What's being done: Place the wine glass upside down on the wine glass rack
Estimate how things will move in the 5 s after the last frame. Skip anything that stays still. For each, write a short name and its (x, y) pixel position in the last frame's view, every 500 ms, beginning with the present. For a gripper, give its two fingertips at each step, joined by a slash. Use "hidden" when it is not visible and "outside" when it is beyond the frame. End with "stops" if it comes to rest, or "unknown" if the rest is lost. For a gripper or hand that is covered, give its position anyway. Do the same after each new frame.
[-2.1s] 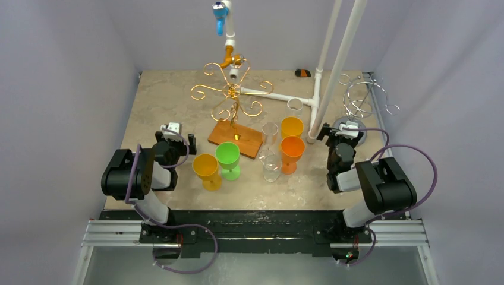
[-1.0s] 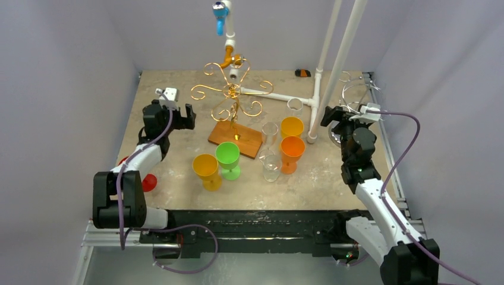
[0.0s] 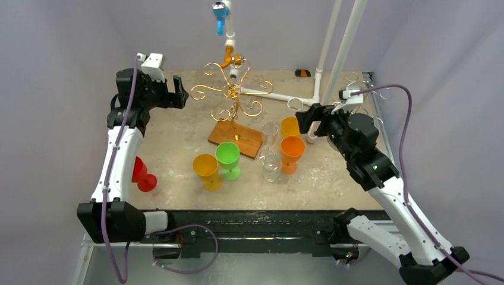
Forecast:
robot's left gripper: (164, 91)/(188, 94) (156, 76)/(183, 83) (177, 87)/(195, 94) (190, 87)/(195, 89) (190, 87)/(191, 88) (183, 86)/(185, 86) (169, 80)/(192, 87) (163, 73)/(188, 82) (166, 78)/(190, 87) stops
robot's right gripper: (297, 112)/(322, 110) (264, 105)/(287, 99) (253, 106)/(274, 100) (254, 105)/(271, 99) (250, 104)/(265, 99) (244, 100)/(259, 96) (250, 102)/(274, 94) (265, 128)/(284, 121) (259, 129)/(275, 123) (277, 125)/(288, 122) (272, 126)/(282, 123)

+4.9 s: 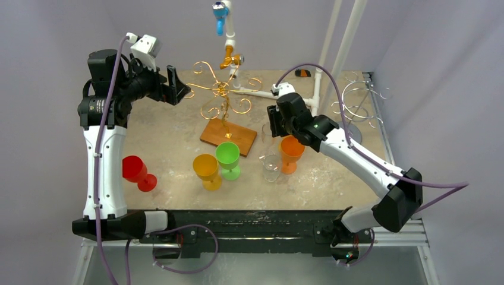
clear wine glass: (268, 140) (267, 135) (272, 115) (285, 95) (285, 83) (277, 80) (265, 85) (257, 90) (240, 113) (234, 116) (230, 114)
robot's left gripper: (167, 78)/(190, 88) (169, 78)/(191, 88) (175, 78)/(196, 89) (209, 91)/(223, 104) (240, 88)/(251, 102) (244, 86)/(252, 96) (242, 83)/(244, 85) (225, 66)/(228, 69) (215, 71)/(218, 75) (213, 70)/(215, 75) (212, 68)/(214, 73)
robot's right gripper: (272, 127)/(282, 123) (276, 124)/(277, 124) (288, 100)/(289, 99) (312, 82)/(314, 82) (313, 69)/(315, 69) (300, 66)/(302, 66) (289, 78)/(295, 76) (280, 104)/(303, 93) (259, 101)/(278, 83) (236, 124)/(250, 108) (235, 135)/(247, 120)

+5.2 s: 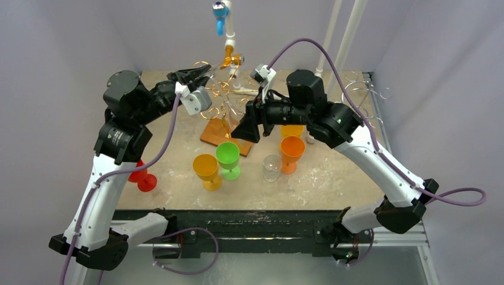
clear wine glass: (228, 113) (235, 114) (247, 116) (243, 117) (232, 121) (223, 124) (221, 123) (219, 122) (215, 121) (211, 124) (210, 126)
robot's left gripper: (211, 67)/(213, 71) (204, 65)/(218, 98) (190, 78)/(206, 102) (185, 82)/(199, 98) (183, 82)/(198, 97) (183, 84)/(199, 98) (183, 85)/(198, 99) (180, 85)/(196, 99) (173, 80)/(190, 93) stops
robot's right gripper: (233, 132)/(241, 121) (240, 140)/(251, 131) (247, 141)/(259, 133) (239, 141)/(250, 132) (232, 144)/(244, 135) (229, 140)/(240, 129) (228, 132)/(238, 120) (224, 133)/(235, 122) (220, 133)/(230, 121) (213, 138)/(223, 126) (214, 141)/(223, 128)

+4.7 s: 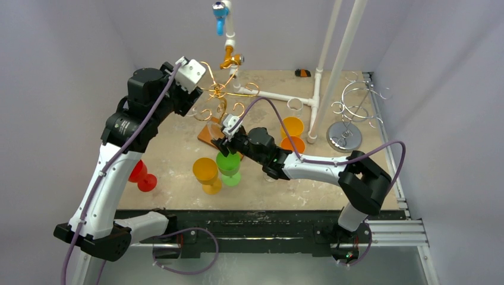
robot's left gripper: (173, 81)/(190, 95) (176, 85)/(192, 98) (173, 79)/(192, 93) (165, 72)/(188, 86) (166, 78)/(188, 91) (166, 78)/(188, 91) (167, 78)/(188, 91) (167, 79)/(189, 92) (167, 78)/(188, 90) (160, 78)/(181, 89) (162, 77)/(182, 88)
robot's right gripper: (212, 139)/(222, 127) (214, 141)/(224, 128) (214, 141)/(224, 128) (213, 143)/(222, 129) (210, 143)/(219, 130) (215, 142)/(225, 130) (215, 143)/(226, 129) (215, 144)/(231, 124) (221, 133)/(239, 113) (238, 98)/(260, 85) (243, 85)/(264, 77)

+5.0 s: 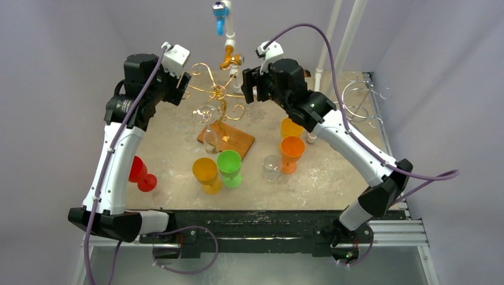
clear wine glass: (209, 130) (205, 129) (201, 129) (198, 128) (192, 127) (186, 122) stops
robot's left gripper: (163, 78)/(182, 88) (166, 78)/(182, 87) (167, 72)/(184, 81) (167, 70)/(184, 79) (168, 68)/(184, 76) (170, 64)/(187, 73) (166, 59)/(191, 73) (163, 61)/(189, 74) (151, 41)/(183, 55) (155, 53)/(185, 66) (154, 53)/(184, 66)
robot's right gripper: (243, 86)/(264, 78) (246, 89)/(257, 85) (249, 92)/(258, 88) (240, 100)/(248, 97) (235, 106)/(241, 104) (233, 111)/(240, 108) (231, 115)/(242, 110) (227, 112)/(245, 103) (238, 122)/(261, 110) (238, 155)/(256, 147) (234, 161)/(245, 157)

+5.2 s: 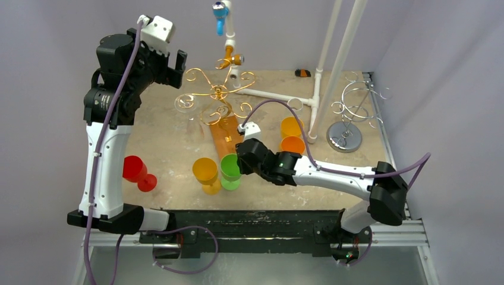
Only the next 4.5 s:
green goblet: (232, 171) (244, 161) (251, 119) (242, 95) (231, 91) (224, 100) (211, 111) (211, 113) (230, 125) (234, 126)
robot's left gripper: (155, 53)/(185, 66) (159, 50)/(188, 65) (183, 71)/(206, 89) (197, 87)/(214, 105) (207, 88)/(213, 94) (197, 78)/(199, 80) (188, 79)/(190, 81) (187, 78)/(189, 81) (181, 68)/(203, 104) (175, 70)/(200, 98)
robot's right gripper: (239, 161)/(243, 160) (257, 151)/(257, 151) (282, 101)/(283, 101) (261, 82)/(262, 82) (250, 81)/(250, 81) (238, 112)/(263, 93) (220, 119)/(241, 94) (206, 143)/(221, 125) (227, 148)/(243, 134) (226, 149)/(243, 139)

